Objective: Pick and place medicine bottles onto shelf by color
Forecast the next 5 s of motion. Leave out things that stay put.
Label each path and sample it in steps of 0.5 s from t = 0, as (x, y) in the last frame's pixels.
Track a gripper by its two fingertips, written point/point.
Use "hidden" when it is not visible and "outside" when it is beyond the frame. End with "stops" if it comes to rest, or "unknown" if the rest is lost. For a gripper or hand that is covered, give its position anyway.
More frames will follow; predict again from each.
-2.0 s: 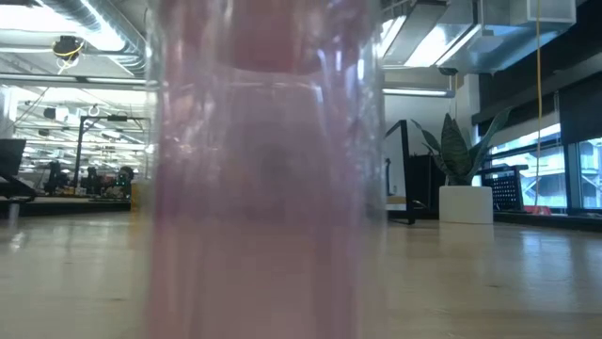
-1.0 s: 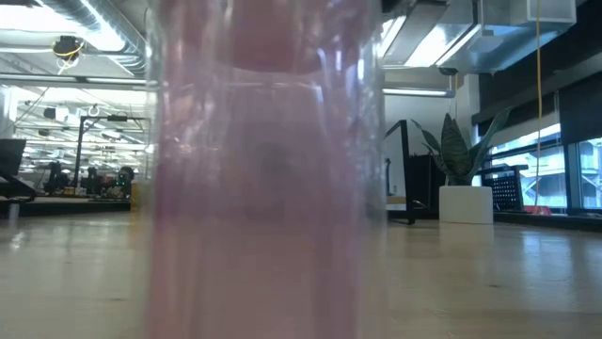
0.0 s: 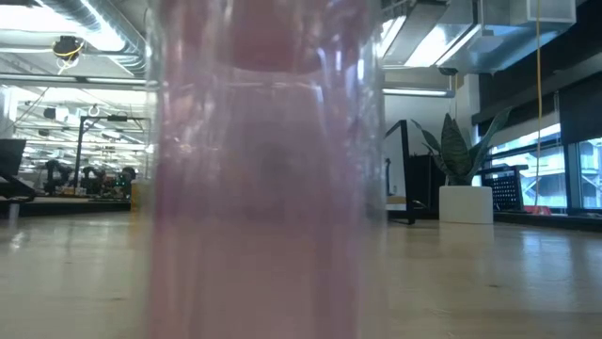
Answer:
pink medicine bottle: (267, 169) (267, 169) (267, 169) (267, 169) (231, 166) (170, 160) (110, 153) (183, 101) (257, 49) (298, 84) (339, 119)
right gripper: outside outside outside (141, 80)/(273, 89) (127, 66)/(254, 81) (103, 42)/(224, 66) (80, 19)/(193, 52) (163, 17)/(235, 41) (245, 16)/(277, 31) (288, 61)/(314, 69) (330, 106)/(350, 107)

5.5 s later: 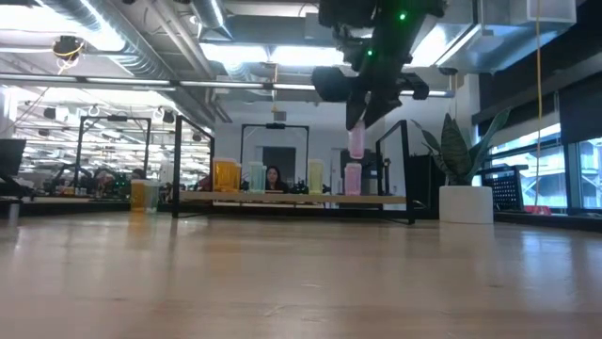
pink medicine bottle: (357, 139) (357, 153) (357, 165) (355, 169) (356, 170) (356, 174) (356, 177) stops
right gripper: (349, 130)/(366, 128) (349, 145)/(365, 142) (346, 159)/(365, 153) (344, 163)/(363, 158) (345, 164)/(364, 160) (344, 170)/(364, 164) (343, 176)/(365, 168) (343, 176)/(365, 168) (350, 175)/(370, 168) (347, 140)/(367, 133) (338, 73)/(357, 69)

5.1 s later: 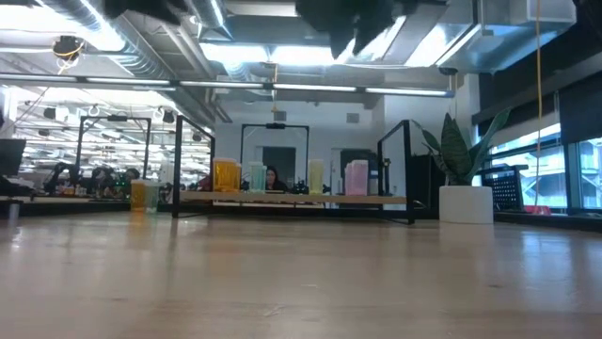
left gripper: outside outside (134, 105)/(150, 103) (141, 127)/(158, 125) (139, 150)/(158, 149) (135, 157)/(154, 157) stops

